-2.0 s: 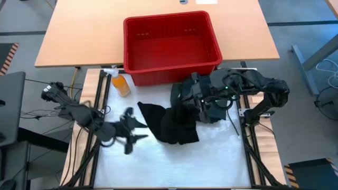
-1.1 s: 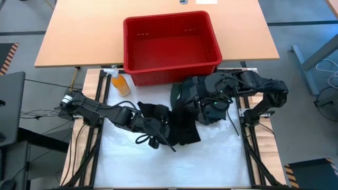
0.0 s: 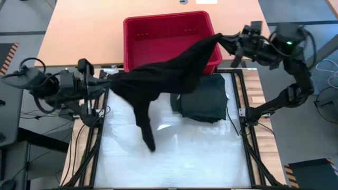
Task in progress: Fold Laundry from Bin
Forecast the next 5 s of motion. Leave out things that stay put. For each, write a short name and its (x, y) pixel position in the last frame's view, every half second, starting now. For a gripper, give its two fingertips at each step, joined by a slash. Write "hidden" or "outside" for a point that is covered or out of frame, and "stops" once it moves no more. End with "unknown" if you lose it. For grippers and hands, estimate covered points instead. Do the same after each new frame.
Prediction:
black t-shirt: (161, 82) (161, 101) (171, 138) (174, 149) (169, 155) (168, 155) (169, 153) (169, 151) (167, 149) (165, 147) (165, 147)
robot's left gripper: (114, 82)/(114, 82) (120, 95)/(120, 95) (148, 159)/(148, 159) (151, 175)/(151, 175) (138, 186)/(138, 186) (143, 183)/(143, 183) (143, 182)/(143, 182) (144, 180)/(144, 180) stops
robot's right gripper: (215, 39)/(216, 39) (218, 55)/(218, 55) (222, 124)/(222, 124) (235, 140)/(235, 139) (215, 149)/(216, 144) (165, 118)/(167, 113) (162, 126)/(164, 121) (161, 96)/(161, 95) (170, 105)/(172, 100) (191, 137)/(197, 132) (192, 141)/(199, 139)

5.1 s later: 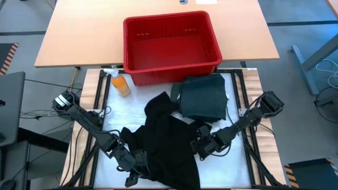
black t-shirt: (165, 147) (164, 147) (170, 147) (176, 148) (177, 148) (177, 148) (176, 148) (172, 145) stops
robot's left gripper: (145, 179)/(145, 179) (146, 178)/(146, 178) (147, 176)/(147, 176) (146, 175)/(146, 178) (146, 122)/(148, 125) (145, 111)/(148, 114) (141, 107)/(141, 107) (132, 92)/(133, 92) (130, 104)/(134, 109) (135, 116)/(139, 120) (137, 121)/(140, 126)
robot's right gripper: (193, 142)/(199, 140) (188, 141)/(190, 140) (218, 157)/(218, 157) (229, 170)/(230, 169) (229, 170)/(230, 170) (228, 172)/(229, 172) (228, 172)/(228, 172) (225, 170)/(226, 170) stops

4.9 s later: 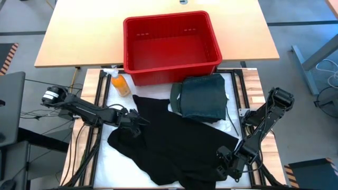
black t-shirt: (171, 144) (167, 145) (165, 146) (164, 147) (164, 147) (164, 147) (165, 147) (167, 141) (173, 128) (161, 107) (173, 124)
robot's left gripper: (136, 121)/(139, 126) (122, 127)/(122, 127) (112, 151)/(112, 151) (108, 132)/(111, 135) (117, 118)/(121, 121) (117, 114)/(121, 116) (118, 116)/(120, 118) (132, 105)/(132, 105) (114, 83)/(114, 83) (84, 74)/(84, 74) (131, 121)/(131, 121)
robot's right gripper: (223, 170)/(223, 170) (224, 171)/(224, 171) (223, 170)/(223, 170) (223, 170)/(223, 170) (223, 171)/(224, 171) (224, 171)/(224, 171) (223, 171)/(223, 170) (223, 158)/(223, 157) (222, 128)/(222, 128) (228, 93)/(228, 92) (242, 134)/(242, 134)

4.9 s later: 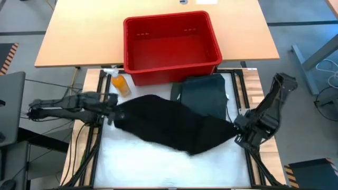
black t-shirt: (173, 125) (172, 124) (175, 120) (178, 115) (181, 111) (181, 111) (181, 111) (180, 112) stops
robot's left gripper: (130, 118)/(130, 118) (134, 110)/(134, 110) (94, 104)/(94, 104) (126, 104)/(126, 104) (128, 100)/(128, 100) (126, 105)/(126, 105) (123, 107)/(123, 107) (123, 123)/(123, 123) (123, 131)/(123, 131) (124, 130)/(124, 130) (125, 128)/(125, 128)
robot's right gripper: (242, 132)/(243, 132) (233, 123)/(233, 123) (235, 102)/(235, 102) (239, 103)/(239, 103) (240, 99)/(240, 99) (240, 115)/(244, 112) (226, 114)/(227, 110) (172, 115)/(174, 111) (152, 117)/(154, 111) (154, 117)/(154, 112) (156, 117)/(156, 117)

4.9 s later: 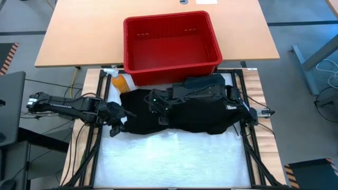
black t-shirt: (177, 112) (177, 112) (177, 112) (177, 112) (177, 112) (177, 112) (177, 114) (177, 115) (176, 117) (178, 131) (178, 134)
robot's left gripper: (125, 129)/(125, 129) (126, 128)/(126, 128) (127, 127)/(127, 127) (127, 126)/(127, 126) (127, 126)/(127, 126) (126, 127)/(126, 127) (126, 127)/(126, 127) (126, 126)/(126, 126) (133, 128)/(133, 128) (143, 137)/(143, 137) (129, 150)/(129, 150)
robot's right gripper: (155, 116)/(155, 116) (160, 114)/(161, 110) (161, 115)/(162, 108) (161, 112)/(161, 111) (156, 124)/(156, 124) (163, 146)/(163, 145) (157, 125)/(163, 118) (160, 129)/(163, 124) (170, 145)/(171, 144) (185, 189)/(187, 186) (180, 170)/(184, 163)

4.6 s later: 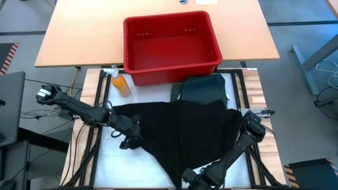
black t-shirt: (178, 134) (178, 134) (177, 134) (177, 135) (177, 135) (177, 135) (177, 135) (176, 135) (175, 136) (174, 136) (167, 136)
robot's left gripper: (142, 139)/(142, 139) (128, 151)/(128, 151) (127, 149)/(127, 149) (129, 148)/(129, 148) (130, 148)/(130, 148) (130, 147)/(130, 147) (129, 147)/(129, 147) (130, 145)/(130, 145) (131, 144)/(131, 144) (128, 146)/(128, 146) (116, 147)/(116, 147)
robot's right gripper: outside/(192, 188) (172, 162)/(175, 155) (170, 154)/(172, 147) (173, 155)/(173, 155) (169, 151)/(171, 147) (169, 155)/(172, 150) (172, 148)/(173, 147) (165, 186)/(165, 185) outside (210, 136)/(213, 133) (222, 128)/(225, 126)

